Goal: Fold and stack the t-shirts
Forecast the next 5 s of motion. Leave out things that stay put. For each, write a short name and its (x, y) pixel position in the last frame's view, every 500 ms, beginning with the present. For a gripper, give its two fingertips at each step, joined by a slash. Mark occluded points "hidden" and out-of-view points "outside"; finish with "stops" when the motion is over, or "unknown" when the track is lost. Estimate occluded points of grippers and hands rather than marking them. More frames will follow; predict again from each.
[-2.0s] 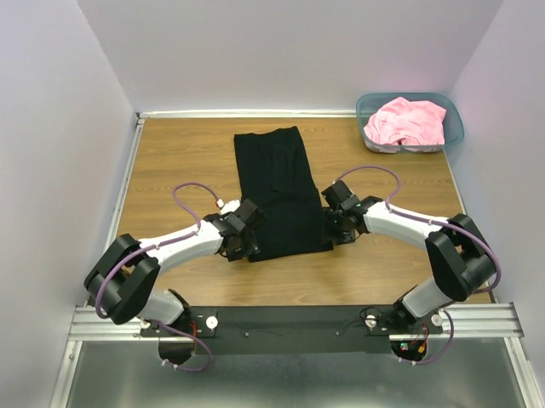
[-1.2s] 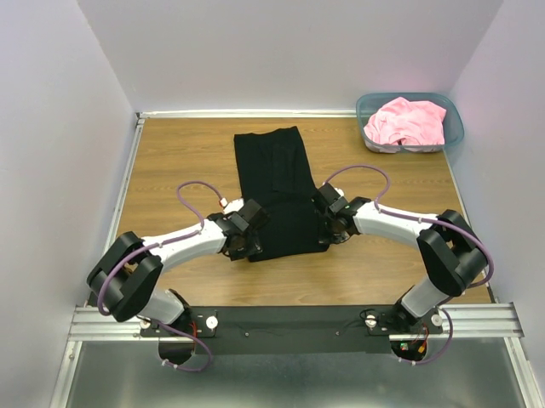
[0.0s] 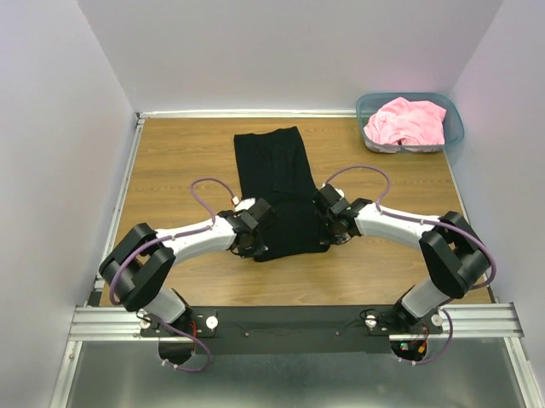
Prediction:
black t-shirt: (281, 196) (284, 244) (281, 219) (273, 203) (270, 200) (268, 200) (265, 197) (264, 193) stops
robot's left gripper: (258, 257)/(258, 257) (273, 320)/(273, 320) (256, 247)/(256, 247) (242, 219)/(242, 219) (236, 216)/(236, 216) (230, 212)/(230, 212) (225, 207)/(225, 207) (224, 192)/(224, 192) (223, 195)/(223, 195) (216, 180)/(227, 176) (225, 187)/(234, 184)
robot's right gripper: (325, 244)/(325, 244) (349, 277)/(349, 277) (331, 212)/(331, 212) (306, 167)/(306, 167) (291, 159)/(291, 159) (280, 160)/(280, 160) (278, 162)/(278, 162) (283, 160)/(283, 160) (282, 158)/(282, 158) (282, 156)/(291, 154) (284, 170)/(297, 168)

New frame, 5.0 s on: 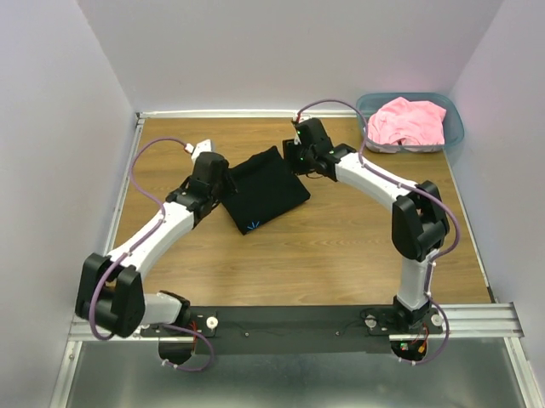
robot's left gripper: (226, 187)/(234, 184) (226, 171)/(233, 169) (225, 167)/(237, 163) (219, 169)/(223, 167) (220, 170)/(220, 170) (216, 166)/(224, 161) (243, 213)/(243, 213) (237, 217)/(240, 215) (208, 206)/(225, 197) (204, 208)/(221, 199) (204, 209)/(222, 202)
robot's right gripper: (284, 170)/(297, 168) (290, 199)/(302, 199) (284, 203)/(296, 204) (253, 140)/(262, 141) (266, 157)/(273, 160) (275, 153)/(282, 156) (289, 194)/(292, 195) (299, 198)/(303, 200) (299, 189)/(314, 191) (291, 189)/(306, 190) (292, 190)/(295, 190)

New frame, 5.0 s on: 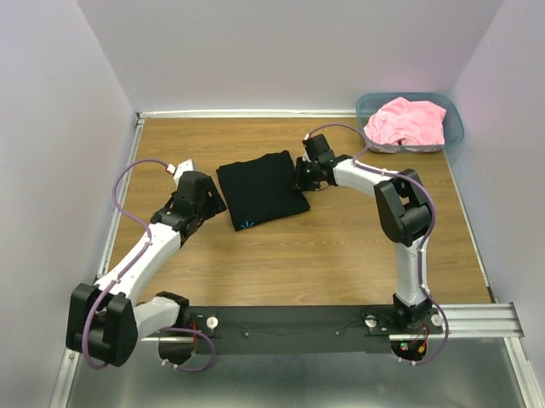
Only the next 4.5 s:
black t-shirt: (262, 190) (262, 190) (263, 190) (264, 189) (221, 174) (174, 145) (163, 142) stops
robot's left gripper: (204, 209)/(222, 202) (214, 215)/(230, 208) (223, 207)/(235, 202) (234, 199)/(234, 199) (188, 169)/(188, 169) (141, 141)/(141, 141) (121, 137)/(136, 132) (128, 124)/(147, 114) (104, 179)/(130, 163) (91, 232)/(117, 216)
robot's right gripper: (292, 190)/(295, 190) (293, 191)/(293, 191) (293, 192)/(293, 192) (292, 192)/(292, 192) (295, 177)/(318, 180) (311, 194)/(336, 196) (314, 199)/(339, 203) (343, 185)/(371, 190) (427, 178)/(461, 190) (447, 196)/(483, 206)

